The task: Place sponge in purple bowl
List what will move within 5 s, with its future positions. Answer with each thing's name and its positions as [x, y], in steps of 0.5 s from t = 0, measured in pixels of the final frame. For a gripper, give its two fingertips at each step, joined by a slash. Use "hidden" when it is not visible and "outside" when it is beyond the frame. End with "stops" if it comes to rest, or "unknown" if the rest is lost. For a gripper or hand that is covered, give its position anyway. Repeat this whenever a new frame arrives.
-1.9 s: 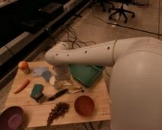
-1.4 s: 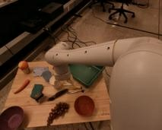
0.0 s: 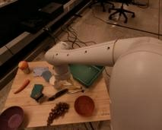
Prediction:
robot's right gripper: [56, 86]/[72, 84] [47, 81]/[63, 79] [31, 78]/[47, 75] [30, 78]/[47, 75] [24, 84]/[41, 79] [19, 89]/[35, 84] [19, 90]/[35, 85] [21, 88]/[37, 83] [24, 87]/[34, 84] [20, 87]/[39, 83] [21, 87]/[39, 83]

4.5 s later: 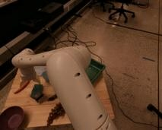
robot's right gripper: [20, 87]/[39, 83] [21, 87]/[39, 83] [21, 87]/[39, 83] [23, 87]/[40, 84] [23, 88]/[41, 85] [24, 89]/[41, 86] [25, 89]/[42, 86] stops

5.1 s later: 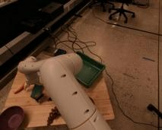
green sponge: [37, 91] [37, 91] [37, 91] [37, 91] [37, 91] [38, 92] [37, 92] [37, 92] [37, 92] [32, 91] [23, 89]
robot's right gripper: [25, 90]/[42, 86] [26, 90]/[42, 86] [26, 90]/[42, 86] [26, 90]/[42, 86] [28, 90]/[41, 87] [33, 88]/[37, 88] [34, 88]/[35, 88] [34, 88]/[35, 88] [34, 88]/[35, 88] [30, 88]/[31, 88] [19, 85]/[20, 85]

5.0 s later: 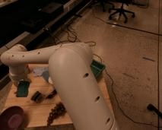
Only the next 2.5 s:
green sponge: [23, 89] [16, 90] [19, 98] [18, 102] [14, 106] [12, 109]
robot's right gripper: [19, 85]/[20, 85] [14, 86]/[16, 85] [16, 94]/[18, 94] [15, 98]/[17, 98] [10, 102]/[11, 102] [7, 106]/[8, 106]

